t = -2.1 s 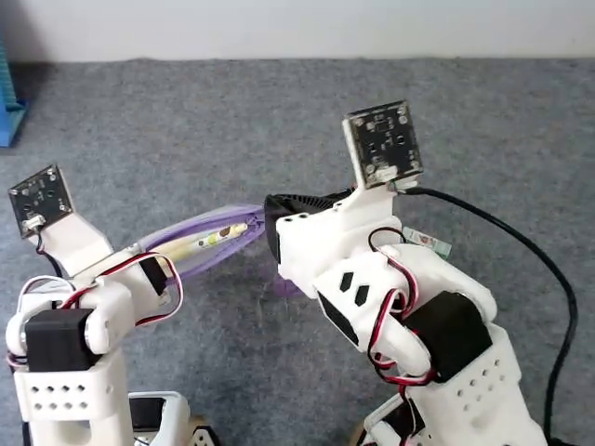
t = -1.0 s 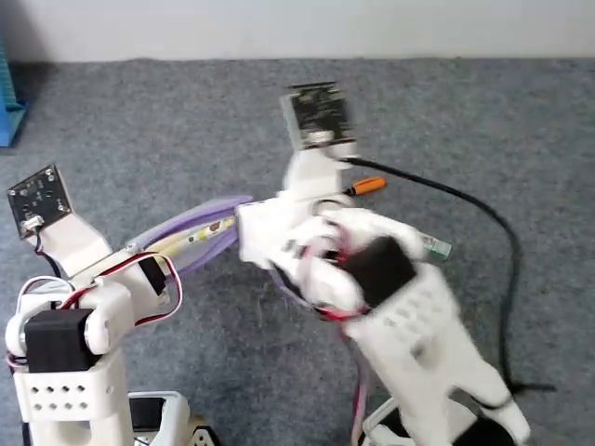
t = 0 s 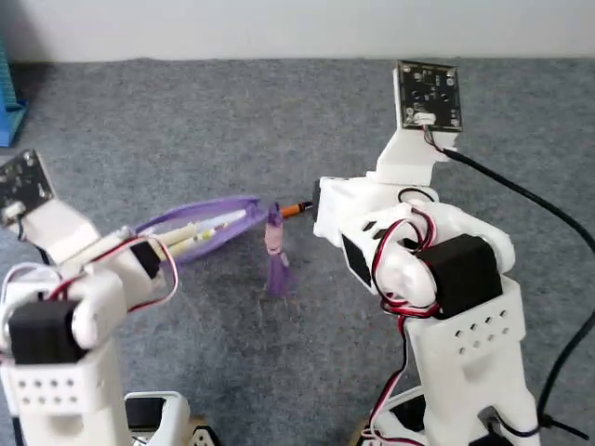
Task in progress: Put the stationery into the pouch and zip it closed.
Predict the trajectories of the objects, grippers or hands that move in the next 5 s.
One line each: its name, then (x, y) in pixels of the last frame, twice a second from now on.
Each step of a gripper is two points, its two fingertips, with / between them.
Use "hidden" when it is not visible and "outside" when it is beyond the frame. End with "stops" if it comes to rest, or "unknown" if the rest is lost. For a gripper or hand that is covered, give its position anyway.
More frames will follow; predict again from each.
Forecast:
purple mesh zipper pouch: (193, 233) (197, 227) (201, 221) stops
green and white eraser: hidden hidden hidden hidden hidden (424, 244) (416, 248) (411, 253) (407, 249) (408, 251) (405, 268)
yellow patterned pen: (182, 247) (184, 240) (185, 233) stops
left gripper: (154, 247)/(159, 254) (160, 239)/(165, 246) (166, 231)/(171, 237) (172, 227)/(177, 233) stops
right gripper: (316, 195)/(325, 186) (351, 213)/(367, 198) (386, 231)/(409, 211) (403, 245)/(432, 220) (408, 250)/(435, 225) (411, 252)/(434, 230) (408, 246)/(427, 234) (401, 243)/(416, 235) (395, 239)/(410, 232) (394, 235)/(410, 228) (386, 245)/(403, 236)

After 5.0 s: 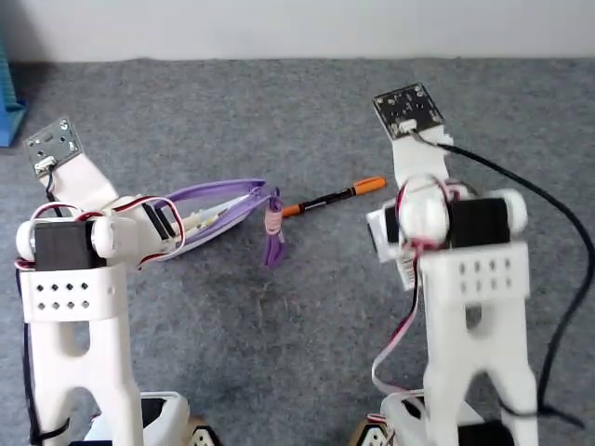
green and white eraser: (405, 268) hidden (250, 162) (199, 150) (183, 175) (189, 194) (195, 212) (197, 219) stops
orange and black marker: (333, 197) (333, 197) hidden (333, 197) (333, 197) (333, 197) (333, 197) (332, 198) (328, 205) (321, 210) (311, 202)
right gripper: (386, 245)/(403, 236) (315, 208)/(336, 199) (233, 154)/(257, 145) (181, 144)/(204, 134) (189, 166)/(212, 158) (258, 173)/(283, 174) (328, 181)/(353, 190) (351, 179)/(376, 193) (344, 177)/(363, 188) (334, 169)/(346, 173) (317, 151)/(332, 152)

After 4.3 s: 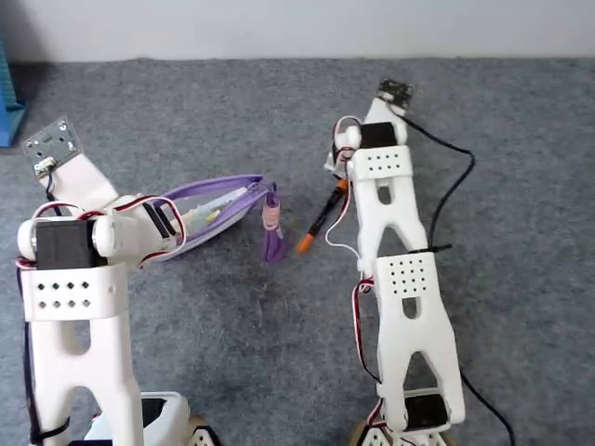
orange and black marker: (324, 213) (315, 205) (306, 197) (286, 180) (224, 129) (198, 108) (200, 137) (212, 171) (227, 206) (225, 216) (219, 221)
right gripper: (340, 177)/(351, 182) (324, 158)/(337, 161) (307, 139)/(324, 139) (281, 113)/(301, 109) (219, 56)/(243, 48) (192, 42)/(214, 35) (189, 75)/(209, 69) (211, 129)/(231, 122) (237, 184)/(259, 177) (235, 201)/(259, 194) (227, 209)/(251, 201)

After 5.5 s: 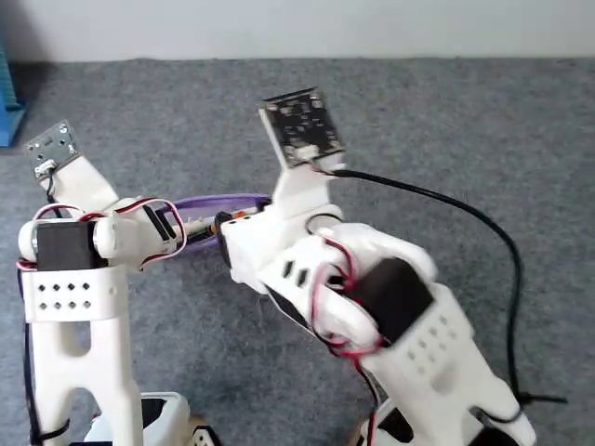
purple mesh zipper pouch: (206, 223) (206, 222) (206, 221) (207, 222) (208, 223) (207, 221) (207, 221) (207, 221) (209, 222) (222, 223) (281, 226)
orange and black marker: (214, 226) (211, 227) (208, 229) (207, 230) (210, 232) (208, 230) (208, 230) (208, 230) (209, 231) (221, 234) (273, 239)
left gripper: (173, 228)/(178, 234) (173, 227)/(177, 234) (172, 227)/(177, 233) (172, 227)/(177, 233) (172, 227)/(177, 233) (172, 227)/(177, 233) (172, 227)/(177, 233) (172, 227)/(177, 233) (174, 226)/(178, 232) (192, 221)/(196, 227) (271, 203)/(275, 208)
right gripper: (218, 216)/(244, 208) (247, 224)/(268, 216) (275, 231)/(292, 224) (250, 219)/(263, 208) (250, 235)/(265, 226) (285, 259)/(304, 251) (271, 235)/(301, 224) (263, 228)/(293, 218) (271, 238)/(297, 230) (284, 253)/(305, 246) (294, 267)/(316, 258)

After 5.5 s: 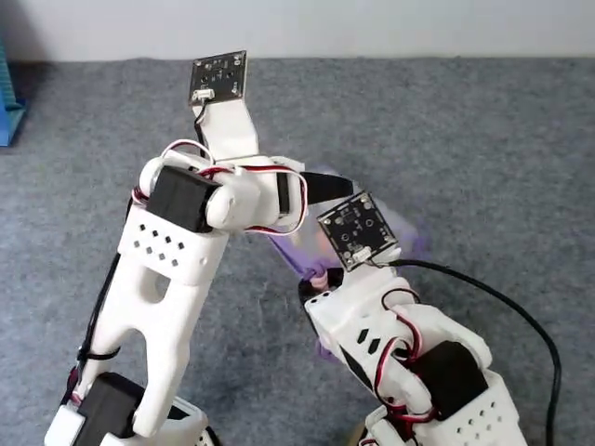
purple mesh zipper pouch: (339, 228) (351, 206) (348, 190) (345, 184) (347, 183) (351, 181) (347, 176) (343, 170) (344, 164) (355, 155) (362, 156)
green and white eraser: hidden (333, 194) (324, 189) (318, 187) (318, 189) hidden hidden hidden hidden hidden (329, 183)
orange and black marker: (325, 244) (322, 218) hidden hidden hidden hidden hidden hidden hidden hidden (338, 179)
yellow patterned pen: (297, 234) (301, 214) (300, 202) (299, 199) (299, 199) hidden hidden hidden hidden hidden (347, 199)
left gripper: (351, 184)/(353, 190) (266, 205)/(311, 212) (240, 211)/(311, 238) (259, 192)/(329, 242) (290, 178)/(335, 224) (328, 187)/(336, 197) (327, 184)/(337, 193) (325, 181)/(339, 189) (317, 191)/(328, 197) (307, 209)/(313, 213) (299, 215)/(312, 223)
right gripper: (304, 281)/(328, 270) (328, 246)/(353, 237) (331, 215)/(358, 205) (328, 202)/(355, 190) (330, 201)/(356, 190) (333, 205)/(358, 194) (350, 182)/(372, 171) (367, 159)/(387, 147) (386, 127)/(404, 117) (418, 90)/(436, 80) (416, 78)/(436, 68)

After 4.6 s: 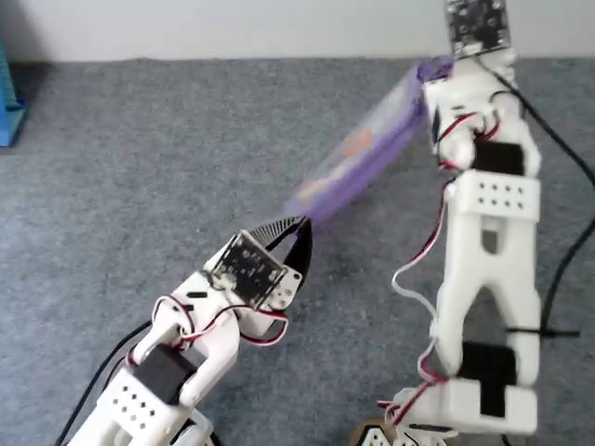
purple mesh zipper pouch: (364, 151) (358, 158) (341, 175) (328, 203) (317, 225) (313, 223) (309, 222) (307, 220) (309, 219) (308, 212) (297, 190)
green and white eraser: (338, 173) (328, 185) (326, 189) hidden hidden hidden hidden (316, 247) (315, 245) (314, 243) (311, 236)
orange and black marker: (336, 166) (337, 181) (335, 187) hidden hidden hidden hidden hidden hidden hidden (297, 221)
yellow patterned pen: hidden (348, 200) (352, 203) hidden hidden hidden hidden hidden hidden hidden (275, 221)
left gripper: (305, 216)/(311, 219) (299, 213)/(320, 227) (289, 199)/(335, 227) (262, 180)/(314, 203) (244, 167)/(298, 187) (259, 181)/(299, 195) (274, 195)/(300, 204) (282, 203)/(301, 209) (282, 203)/(299, 210) (267, 202)/(292, 210) (207, 194)/(272, 211)
right gripper: (435, 79)/(454, 70) (403, 82)/(424, 72) (358, 103)/(381, 92) (345, 130)/(367, 116) (334, 151)/(356, 136) (334, 151)/(356, 136) (334, 151)/(356, 136) (345, 142)/(366, 128) (372, 121)/(392, 108) (395, 106)/(413, 95) (398, 113)/(416, 103)

